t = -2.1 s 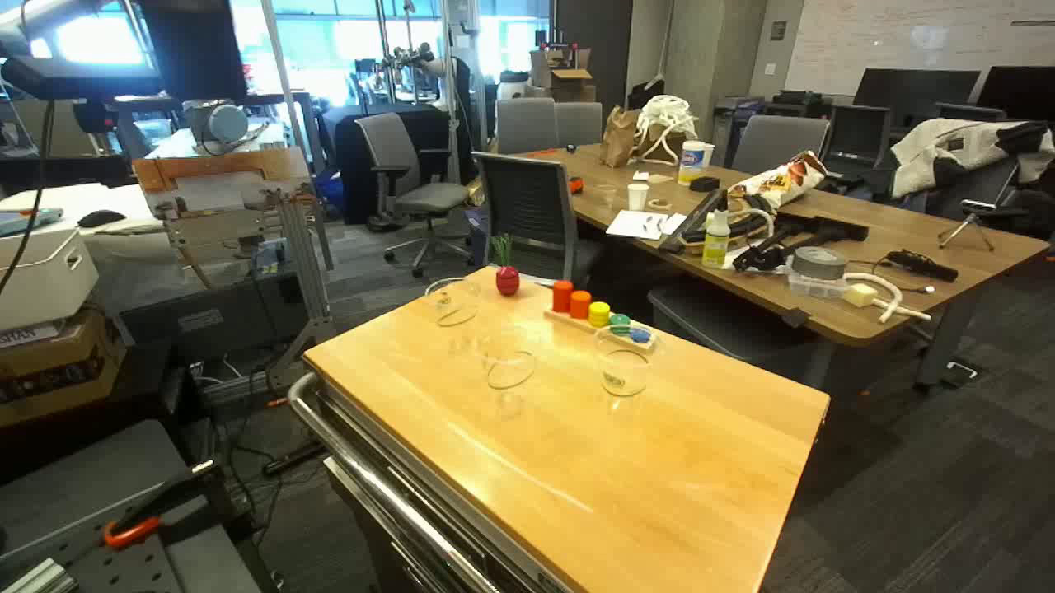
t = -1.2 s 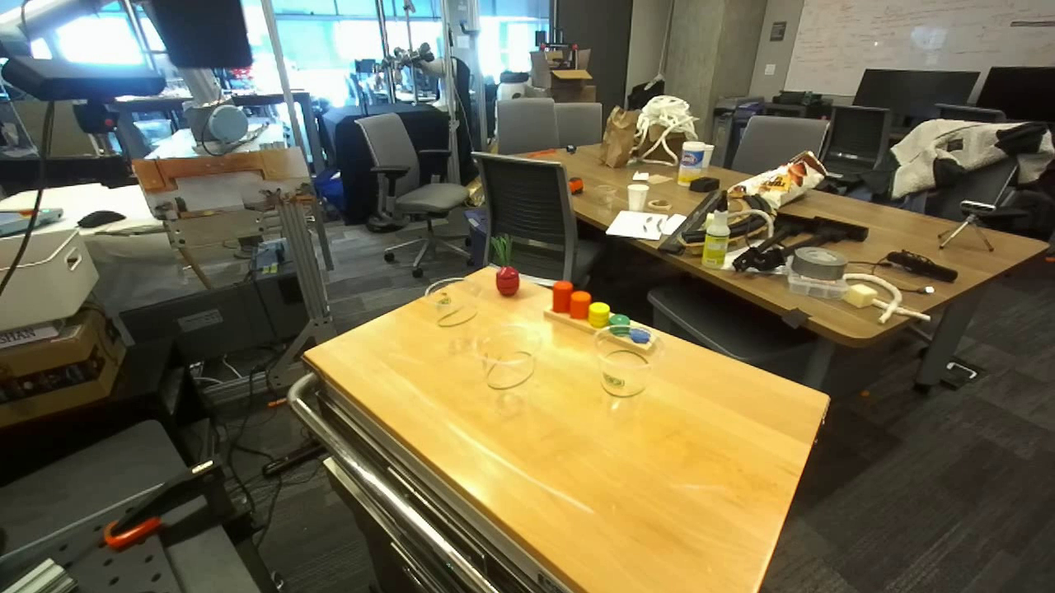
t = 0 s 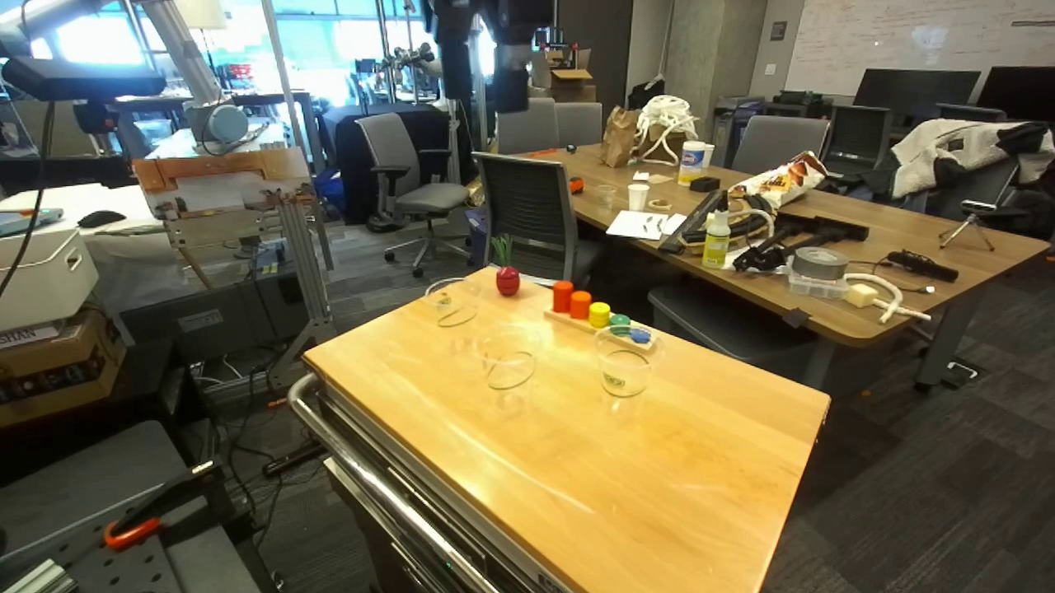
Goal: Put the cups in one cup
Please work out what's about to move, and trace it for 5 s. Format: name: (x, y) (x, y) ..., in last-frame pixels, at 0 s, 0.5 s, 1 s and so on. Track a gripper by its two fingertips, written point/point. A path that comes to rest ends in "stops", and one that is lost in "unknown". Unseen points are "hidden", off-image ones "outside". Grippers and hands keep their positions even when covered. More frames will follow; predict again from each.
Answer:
clear plastic cup: (623, 366) (623, 366) (623, 366) (623, 366) (623, 366) (623, 366) (623, 365) (623, 362) (625, 347) (620, 295) (586, 280)
gripper: (518, 111)/(466, 100) (632, 182)/(581, 159) (664, 277)/(620, 245) (673, 336)/(631, 301) (669, 371)/(628, 333) (658, 392)/(619, 355) (650, 381)/(633, 365) (645, 365)/(642, 362) (649, 352)/(646, 349) (650, 288)/(648, 284) (577, 236)/(575, 233)

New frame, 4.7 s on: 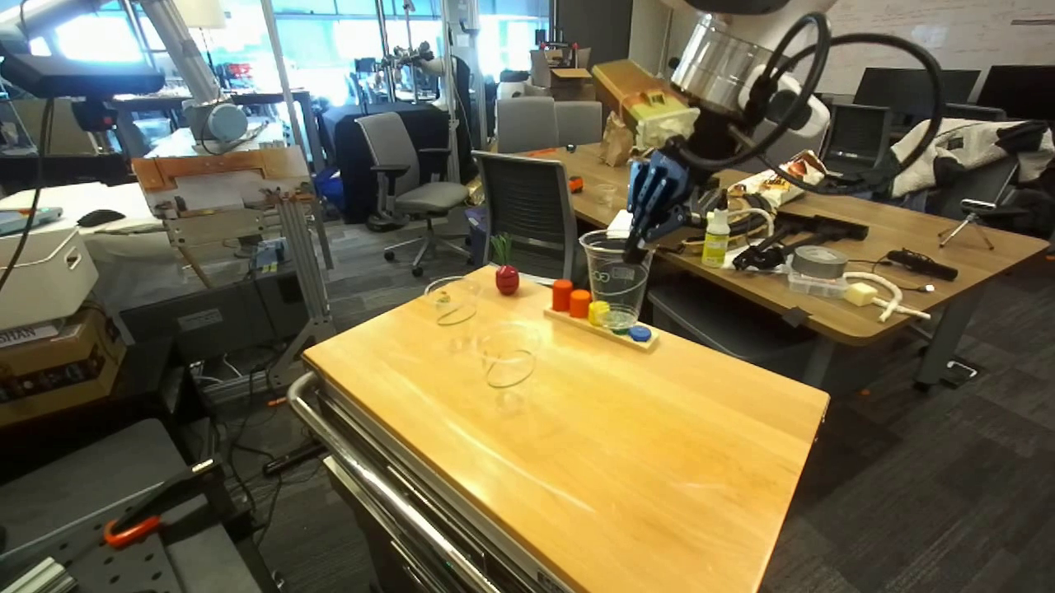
clear plastic cup: (618, 278) (571, 281) (523, 285) (495, 293) (505, 316) (508, 351) (508, 364) stops
gripper: (633, 267)/(631, 264) (549, 235)/(547, 232) (494, 269)/(493, 265) (503, 282)/(502, 279) (510, 309)/(508, 306) (525, 324)/(517, 305) (545, 309)/(522, 270) (524, 258)/(496, 235) (495, 263)/(467, 245) (482, 285)/(454, 267) (473, 292)/(445, 273)

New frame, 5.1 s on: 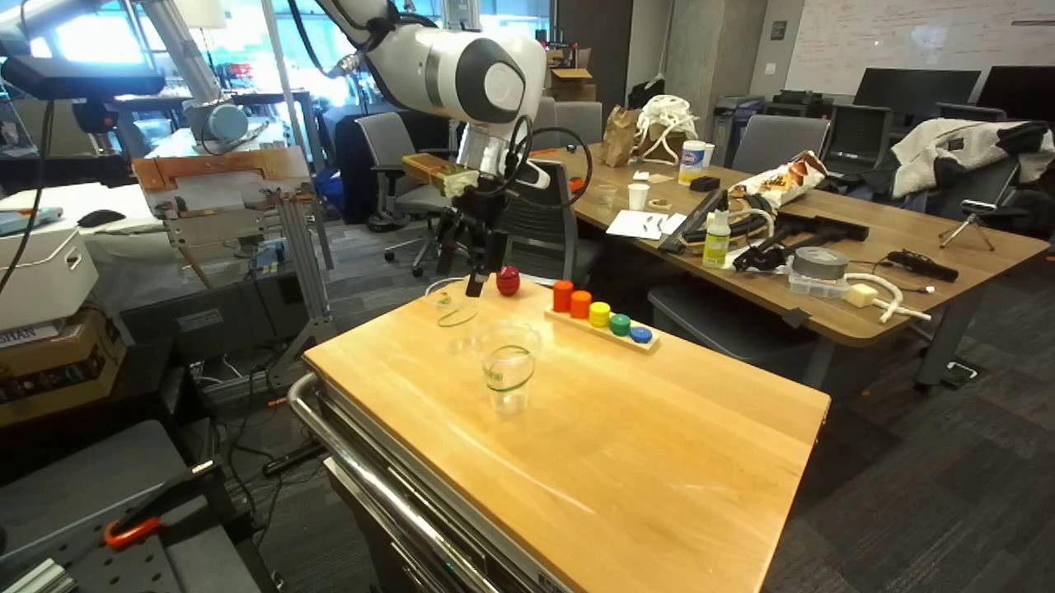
clear plastic cup: (453, 308) (453, 308) (453, 308) (456, 306) (471, 287) (486, 268) (519, 236) (530, 234) (499, 265) (492, 285) (498, 293)
gripper: (473, 296)/(444, 276) (472, 317)/(443, 295) (475, 319)/(447, 296) (470, 338)/(454, 323) (465, 323)/(464, 322) (478, 301)/(476, 299) (529, 242)/(527, 241) (538, 240)/(536, 238) (505, 275)/(504, 273) (495, 298)/(494, 296) (502, 306)/(501, 304)

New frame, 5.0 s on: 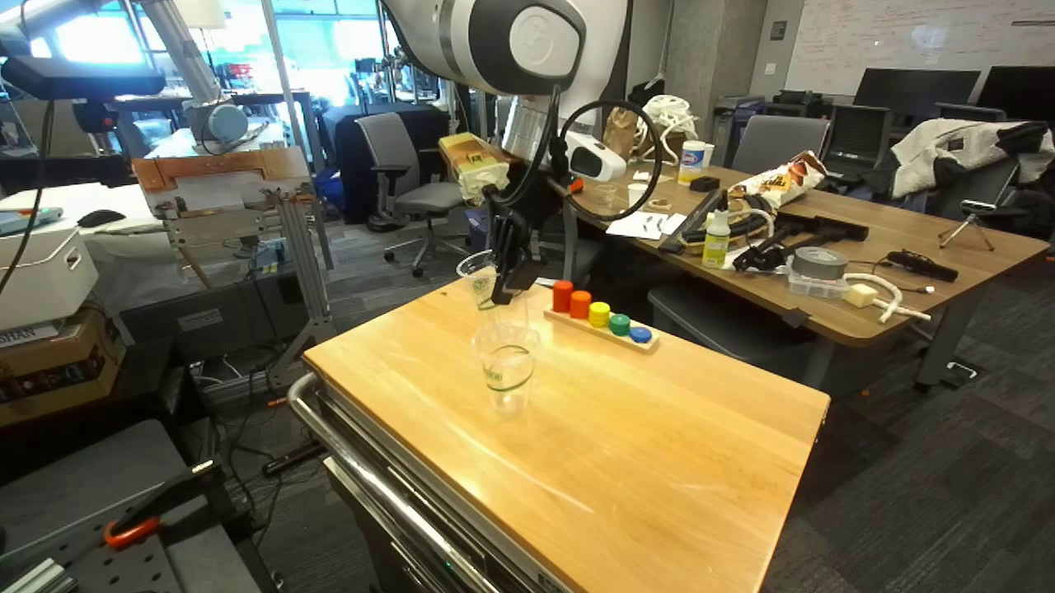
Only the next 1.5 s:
clear plastic cup: (498, 293) (502, 316) (507, 338) (511, 359)
gripper: (502, 306)/(501, 304) (497, 322)/(495, 319) (512, 325)/(496, 301) (514, 258)/(485, 231)

